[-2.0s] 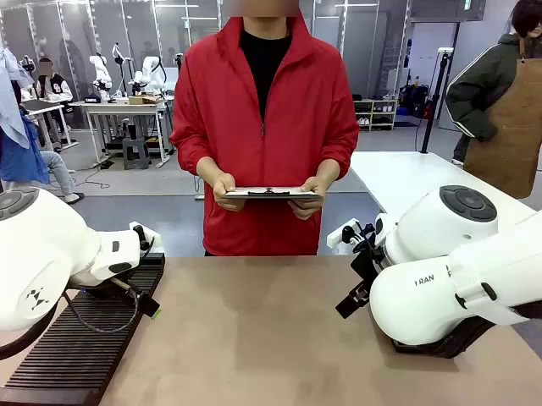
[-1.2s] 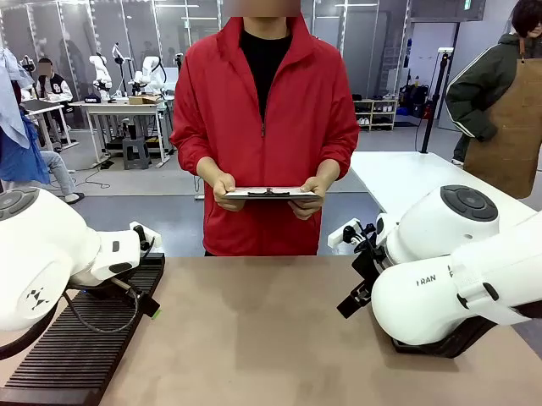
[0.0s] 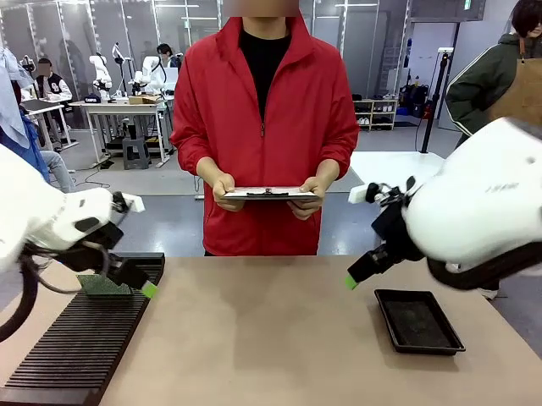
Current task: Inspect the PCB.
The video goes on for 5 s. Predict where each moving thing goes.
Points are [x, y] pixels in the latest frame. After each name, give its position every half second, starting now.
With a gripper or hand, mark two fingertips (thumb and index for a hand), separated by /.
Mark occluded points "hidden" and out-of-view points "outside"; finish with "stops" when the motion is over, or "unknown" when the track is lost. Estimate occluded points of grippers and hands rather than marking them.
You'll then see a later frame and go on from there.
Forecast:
robot's left gripper: [151, 292]/[125, 280] [34, 274]/[40, 278] outside outside outside outside outside [3, 265]/outside [14, 266]/outside [17, 267]/[7, 234] [41, 279]/[46, 241]
robot's right gripper: [380, 270]/[351, 282] [446, 274]/[433, 257] outside outside outside stops

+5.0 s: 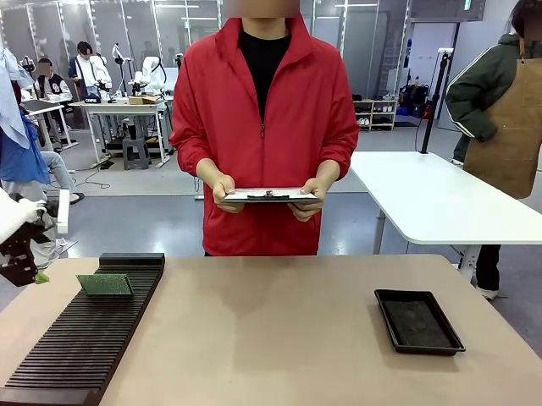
green circuit board: [105, 284] [105, 284] [105, 284] [105, 284] [105, 284] [105, 284] [105, 284] [102, 268] [101, 260] [130, 279] [138, 283]
robot's left gripper: [41, 279]/[46, 241] [57, 287]/[68, 250] [72, 284]/[83, 251] [77, 290]/[89, 259] [84, 285]/[86, 279] [83, 288]/[87, 278] [85, 286]/[86, 285] [80, 271]/[80, 270] [79, 270]/[80, 269] [115, 298]/[115, 297] [127, 304]/[127, 304]

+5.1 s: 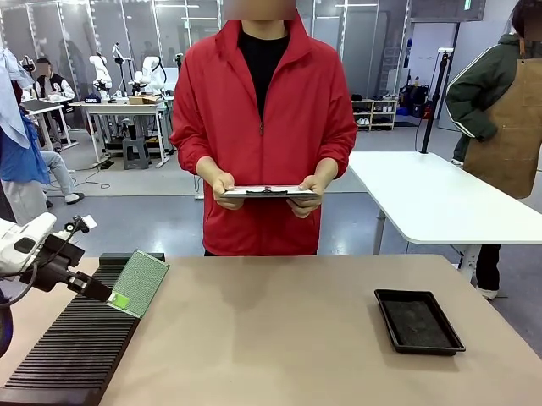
green circuit board: [138, 283] [156, 282] [203, 265] [191, 248] [182, 233] stops
clipboard with paper: [268, 192] [269, 193] [270, 194] [272, 194] [276, 193] [271, 195] [277, 194] [285, 192] [291, 188] [289, 184] [282, 185]
hand on the left: [229, 188]/[243, 200] [230, 189]/[244, 201] [230, 190]/[244, 202] [233, 190]/[246, 203] [235, 189]/[250, 201] [231, 192]/[245, 206] [236, 190]/[248, 203] [233, 188]/[248, 201] [208, 194]/[227, 208] [186, 211]/[201, 221] [185, 220]/[196, 220]
hand on the right: [300, 188]/[287, 200] [300, 189]/[288, 201] [300, 189]/[288, 201] [303, 188]/[290, 202] [307, 187]/[294, 200] [296, 189]/[288, 205] [298, 187]/[290, 202] [304, 185]/[299, 202] [308, 181]/[302, 197] [303, 176]/[294, 191] [296, 176]/[289, 192]
robot's left gripper: [126, 304]/[126, 304] [143, 307]/[143, 307] [206, 285]/[206, 286] [188, 260]/[189, 261] [179, 240]/[179, 241] [178, 235]/[178, 236] stops

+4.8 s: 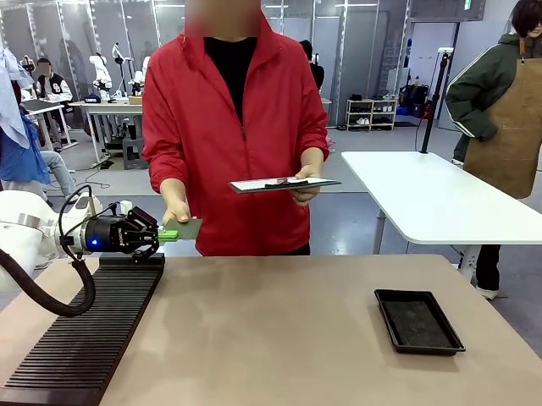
green circuit board: [181, 229] [181, 229] [185, 223] [204, 195] [245, 133] [276, 121] [286, 129] [287, 140] [290, 143] [303, 142] [321, 141]
clipboard with paper: [284, 184] [281, 187] [279, 194] [284, 202] [285, 196] [284, 188] [283, 188] [284, 189] [288, 188] [291, 191] [293, 195]
hand on the left: [185, 219]/[196, 220] [185, 220]/[196, 219] [189, 214]/[199, 214] [209, 184]/[214, 191] [241, 136]/[247, 143] [263, 118]/[260, 128] [266, 128]/[269, 136] [267, 135]/[273, 143] [271, 135]/[276, 145] [282, 135]/[287, 145] [298, 137]/[303, 145]
hand on the right: [296, 176]/[290, 191] [295, 178]/[289, 194] [298, 183]/[294, 201] [304, 190]/[302, 209] [306, 187]/[303, 205] [306, 182]/[300, 197] [306, 183]/[301, 199] [307, 183]/[303, 200] [310, 182]/[305, 199] [313, 184]/[308, 202] [315, 188]/[310, 207]
robot's left gripper: [178, 235]/[178, 237] [178, 235]/[179, 237] [176, 226]/[177, 246] [172, 219]/[174, 252] [170, 218]/[173, 253] [170, 218]/[172, 254] [170, 218]/[172, 254] [134, 224]/[139, 263] [6, 263]/[22, 311] outside outside

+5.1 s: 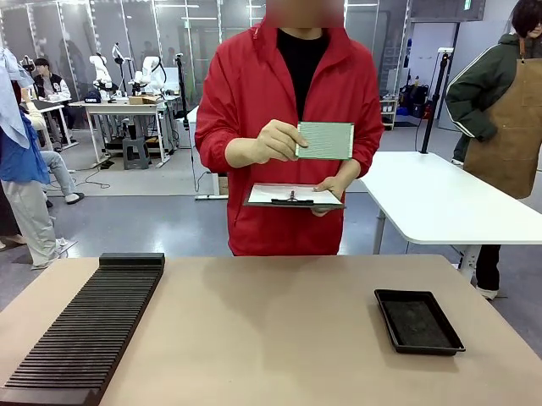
green circuit board: [324, 140] [320, 169] [313, 188] [321, 189] [323, 188] [325, 192] [329, 193] [332, 193] [332, 192] [331, 192] [326, 189]
clipboard with paper: [294, 196] [290, 202] [283, 203] [286, 200] [288, 197] [293, 198] [296, 197] stops
hand on the left: [301, 137]/[307, 145] [306, 162]/[309, 174] [305, 179]/[309, 194] [313, 182]/[317, 195] [317, 181]/[322, 193] [319, 184]/[323, 197] [323, 184]/[325, 200] [324, 184]/[325, 201] [324, 183]/[325, 199] [322, 183]/[323, 200] [323, 175]/[315, 195]
hand on the right: [315, 189]/[311, 208] [312, 190]/[307, 210] [303, 190]/[297, 211] [308, 189]/[302, 211] [312, 188]/[305, 211] [318, 187]/[311, 211] stops
robot's right gripper: outside outside outside outside [457, 221]/[457, 160] [391, 217]/[390, 159] [351, 219]/[350, 165] [337, 218]/[338, 166] [327, 210]/[328, 177] [325, 196]/[325, 191] [325, 195]/[325, 193]

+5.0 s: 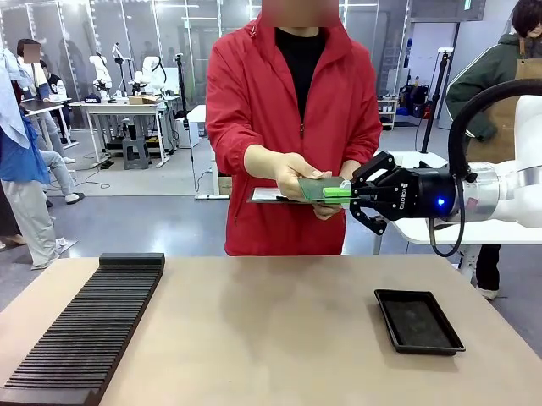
green circuit board: [326, 189] [326, 189] [326, 189] [326, 189] [326, 189] [326, 189] [352, 205] [400, 243] [423, 282] [417, 297] [420, 303]
clipboard with paper: [299, 196] [298, 196] [293, 198] [285, 200] [282, 200] [285, 200] [294, 196] [303, 194] [304, 189] [291, 182] [287, 182]
hand on the left: [323, 175]/[315, 195] [323, 175]/[315, 195] [323, 175]/[315, 195] [320, 169]/[312, 198] [289, 163]/[306, 211] [279, 161]/[294, 207] [288, 149]/[306, 185] [294, 143]/[314, 174] [292, 149]/[310, 171] [281, 175]/[292, 168] [277, 176]/[287, 172]
hand on the right: [323, 187]/[313, 208] [321, 187]/[312, 208] [316, 188]/[308, 209] [306, 189]/[299, 210] [298, 190]/[295, 211] [292, 195]/[298, 211] [310, 189]/[308, 205] [321, 186]/[317, 203] [320, 182]/[314, 197] [307, 177]/[297, 189] [303, 176]/[294, 189]
robot's right gripper: [325, 195]/[325, 193] [325, 196]/[325, 194] [325, 196]/[325, 194] [325, 196]/[325, 194] [325, 196]/[325, 194] [325, 195]/[325, 194] [340, 207]/[340, 206] [402, 257]/[402, 256] [427, 301]/[426, 300] [418, 312]/[417, 311] [421, 310]/[421, 309]

